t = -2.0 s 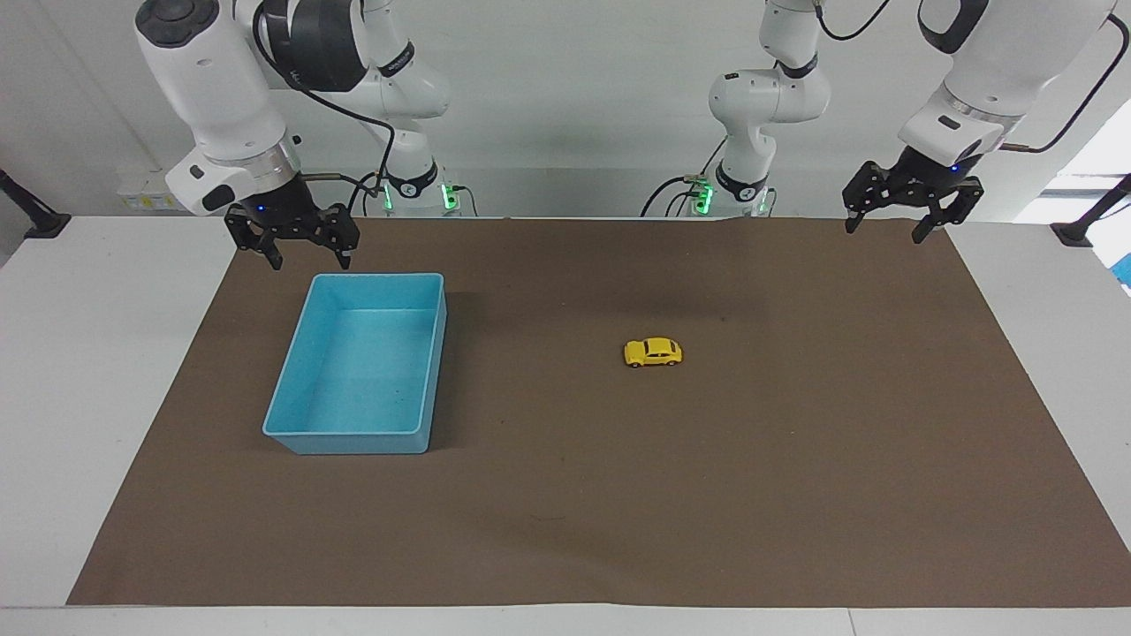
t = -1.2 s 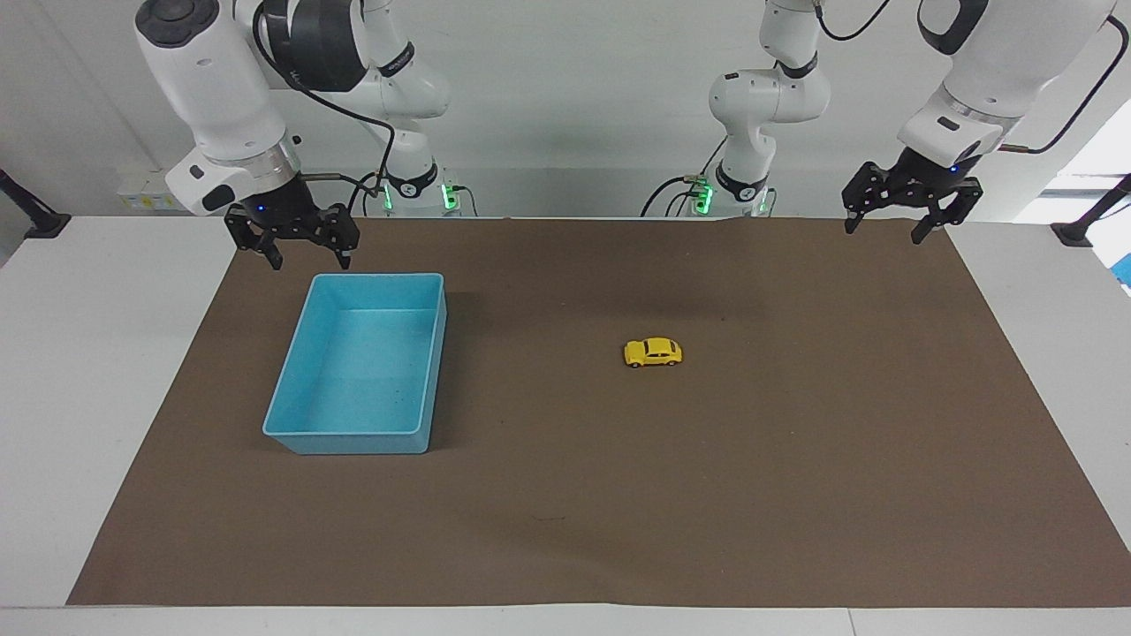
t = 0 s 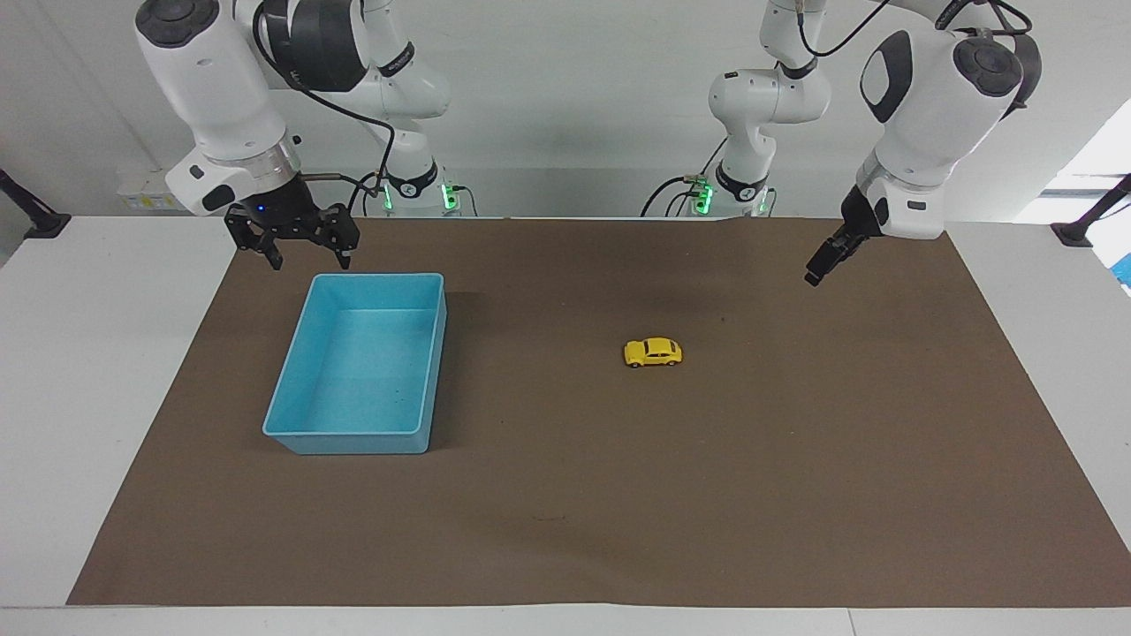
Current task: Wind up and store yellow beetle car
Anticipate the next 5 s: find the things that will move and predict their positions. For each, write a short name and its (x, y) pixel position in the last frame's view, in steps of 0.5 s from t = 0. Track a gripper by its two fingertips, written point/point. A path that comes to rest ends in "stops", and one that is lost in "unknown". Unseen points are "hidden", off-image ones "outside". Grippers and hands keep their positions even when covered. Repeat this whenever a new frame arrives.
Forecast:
yellow toy beetle car: (652, 352) (652, 352) (652, 352) (652, 352) (652, 352) (652, 352) (657, 352) (678, 352) (710, 355) (720, 357) (685, 361)
robot's left gripper: (815, 283)/(846, 254) (803, 330)/(801, 289) (753, 365)/(730, 324) (683, 369)/(662, 331) (672, 371)/(653, 335) (664, 369)/(650, 340) (666, 364)/(658, 346) (699, 366)/(691, 348) (732, 369)/(723, 350) (738, 371)/(726, 350) (746, 364)/(724, 324)

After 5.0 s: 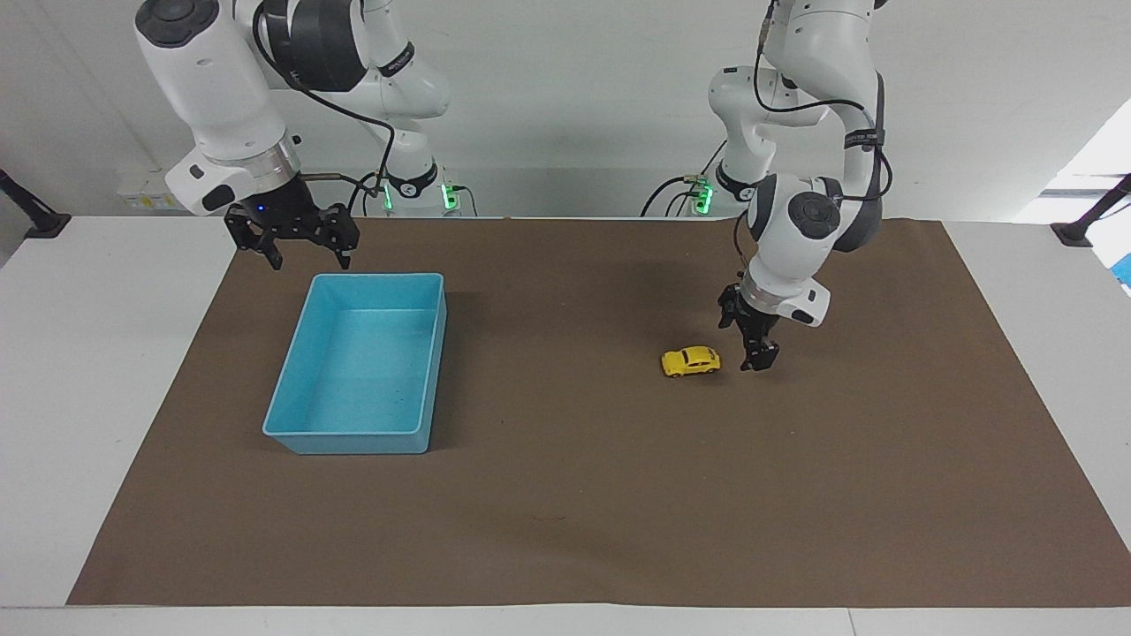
yellow toy beetle car: (691, 360) (588, 375) (475, 394) stops
robot's left gripper: (746, 365)/(725, 325) (749, 364)/(726, 323) (753, 366)/(729, 325) (765, 361)/(740, 320) (769, 354)/(754, 313) (762, 340)/(773, 304) (800, 321)/(840, 302) (850, 282)/(911, 291) (881, 218)/(948, 230) (878, 205)/(946, 217) (868, 205)/(932, 217)
robot's right gripper: (280, 264)/(343, 264) (280, 264)/(343, 264) (280, 264)/(343, 264) (284, 264)/(347, 265) (334, 255)/(385, 276) (390, 255)/(417, 294) (448, 286)/(454, 332) (474, 323)/(469, 367) (476, 355)/(472, 397) (477, 364)/(474, 405) (477, 377)/(476, 396)

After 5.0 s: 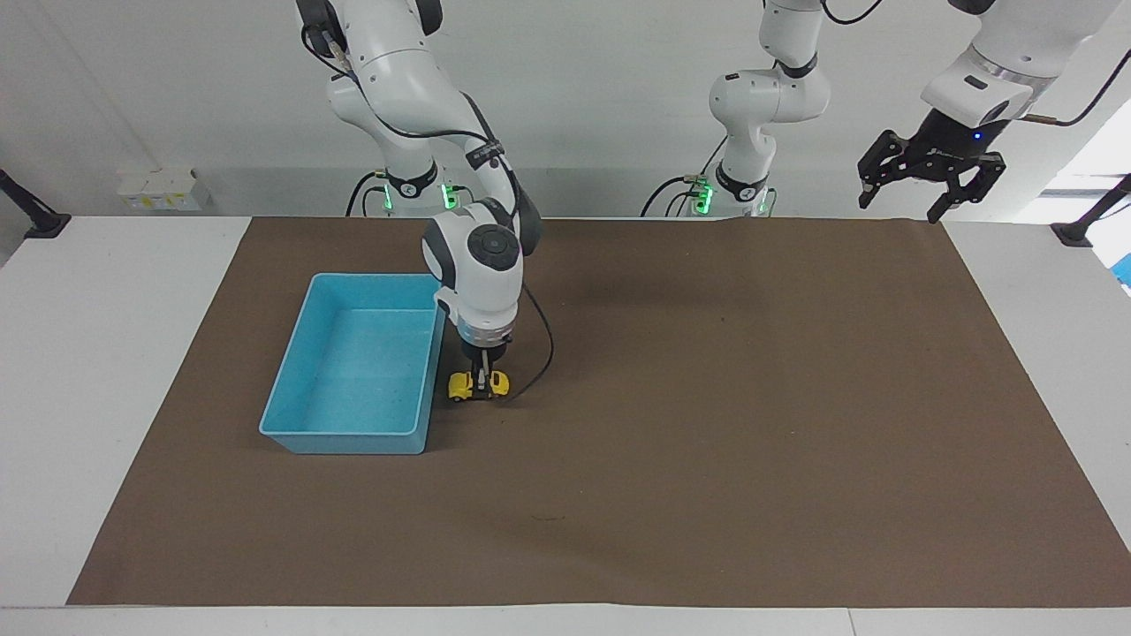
yellow toy beetle car: (479, 385) (493, 369) (480, 338) (443, 330) (392, 344) (365, 350) (362, 343) (360, 350) (369, 353) stops
robot's right gripper: (477, 376)/(476, 396) (492, 357)/(493, 378) (480, 322)/(488, 342) (441, 319)/(458, 335) (384, 329)/(406, 341) (352, 338)/(377, 343) (353, 335)/(378, 336) (353, 343)/(376, 343) (361, 347)/(383, 346) (348, 346)/(395, 344) (313, 338)/(367, 337)

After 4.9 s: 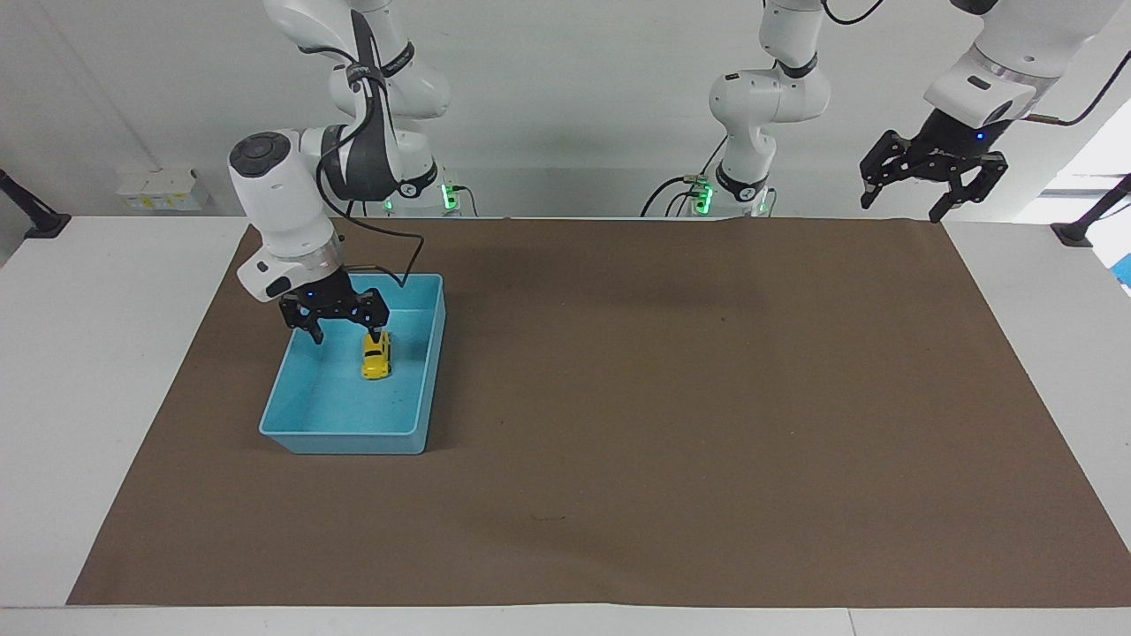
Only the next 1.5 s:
robot's right gripper: (323, 340)/(375, 339) (286, 311)/(344, 316) (269, 256)/(330, 264) (270, 243)/(332, 250)

